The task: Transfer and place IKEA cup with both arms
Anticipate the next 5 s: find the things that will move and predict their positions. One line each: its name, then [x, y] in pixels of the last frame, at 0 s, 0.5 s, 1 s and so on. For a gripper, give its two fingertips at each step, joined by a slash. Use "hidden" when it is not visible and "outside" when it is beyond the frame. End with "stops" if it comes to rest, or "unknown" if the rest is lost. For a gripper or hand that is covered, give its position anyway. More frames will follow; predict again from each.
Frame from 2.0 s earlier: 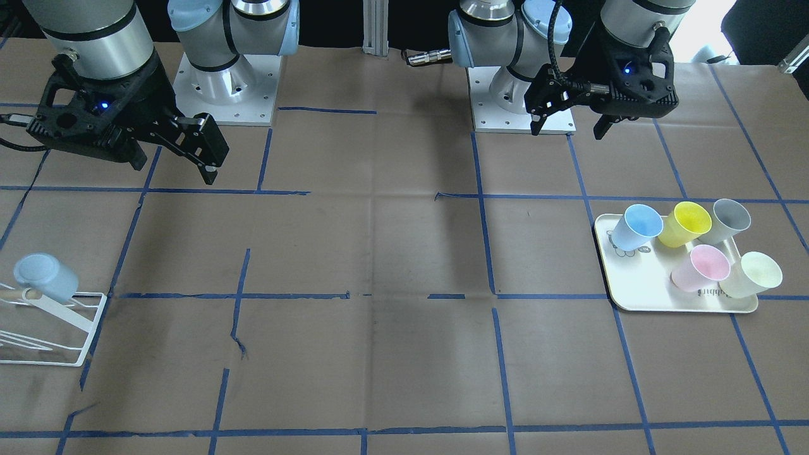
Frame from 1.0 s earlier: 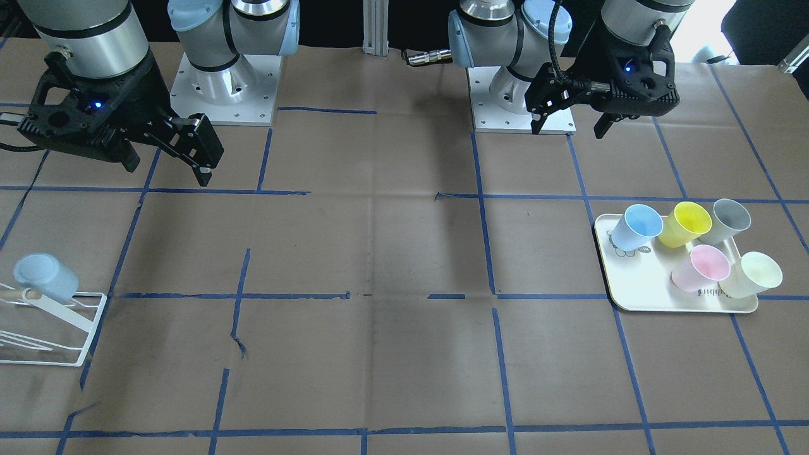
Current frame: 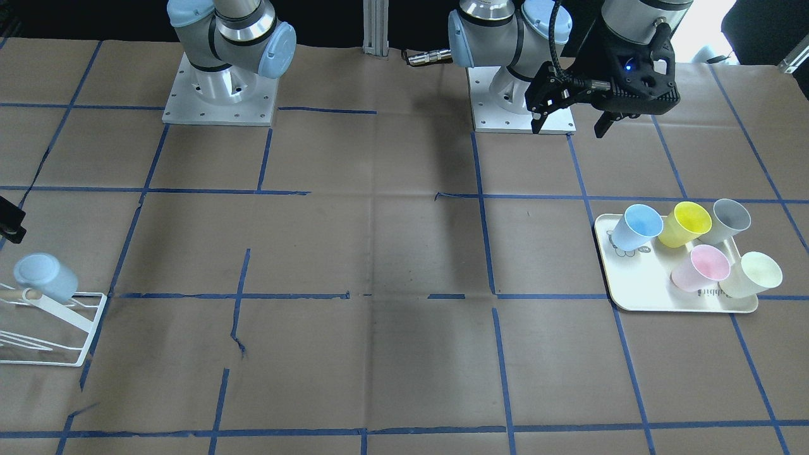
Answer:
light blue cup: [46, 276] [48, 277] [51, 279] [50, 279] [49, 278] [48, 278] [29, 275] [45, 235] [99, 182] [191, 162] [261, 147]
robot's left gripper: [594, 134]/[537, 130] [594, 135]/[537, 130] [593, 135]/[536, 130] [594, 135]/[537, 130] [594, 135]/[537, 130] [594, 134]/[536, 130] [594, 135]/[537, 130] [594, 135]/[536, 129] [583, 133]/[534, 119] [533, 123]/[503, 95] [494, 120]/[480, 83]
robot's right gripper: [20, 235]/outside [60, 268]/[2, 261] [82, 270]/[26, 266] [79, 271]/[23, 268] [69, 275]/[26, 273] [62, 275]/[20, 273] [27, 261]/outside [26, 218]/outside [109, 168]/[73, 175] [199, 137]/[186, 157] [263, 140]/[265, 164]

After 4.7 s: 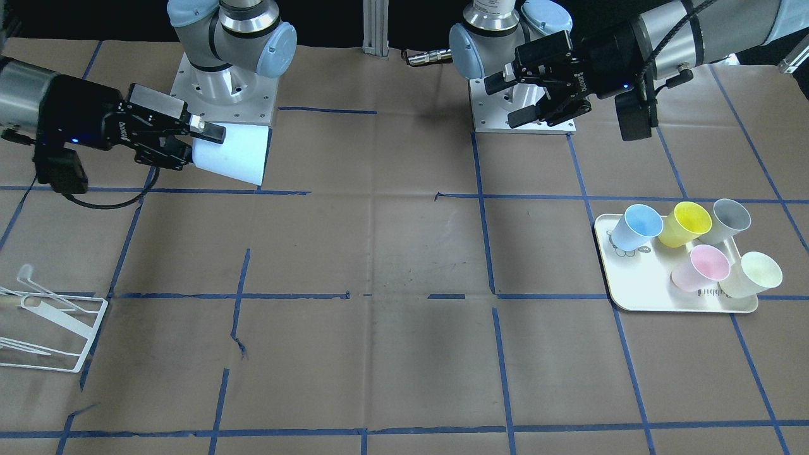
light blue cup: [231, 153] [286, 143] [340, 132] [378, 125] [379, 125] [382, 124] [385, 124] [437, 157] [503, 193] [585, 228] [612, 247]
robot's left gripper: [511, 119]/[489, 88] [485, 124]/[478, 81] [461, 149]/[456, 104] [410, 136]/[400, 90] [398, 124]/[386, 88] [392, 114]/[388, 105] [391, 102]/[390, 101] [403, 105]/[402, 103] [489, 174]/[488, 173] [588, 223]/[586, 223] [638, 260]/[636, 260]
robot's right gripper: [225, 137]/[221, 159] [303, 133]/[307, 160] [360, 111]/[364, 141] [367, 108]/[371, 139] [367, 109]/[371, 139] [367, 108]/[371, 139] [357, 101]/[364, 143] [311, 122]/[320, 161] [231, 135]/[228, 168] [213, 169]/[175, 183] [212, 170]/[151, 166]

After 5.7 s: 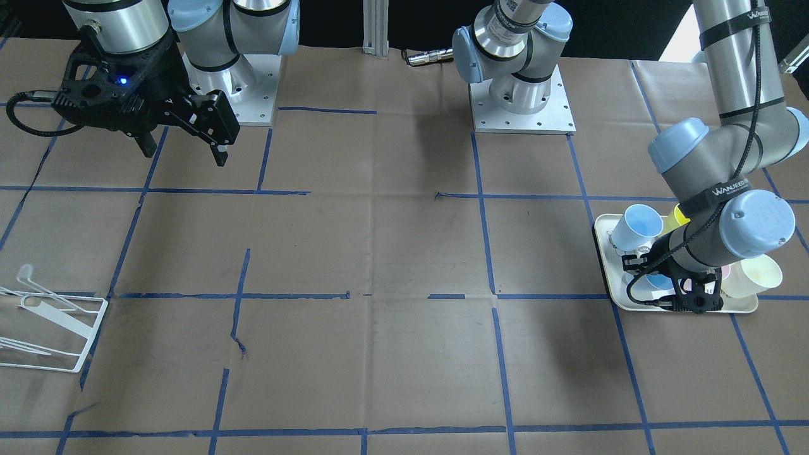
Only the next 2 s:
robot's left gripper: [636, 273]/[634, 273] [638, 269]/[625, 270] [668, 255]/[623, 255] [644, 215]/[592, 214] [600, 186]/[538, 182]

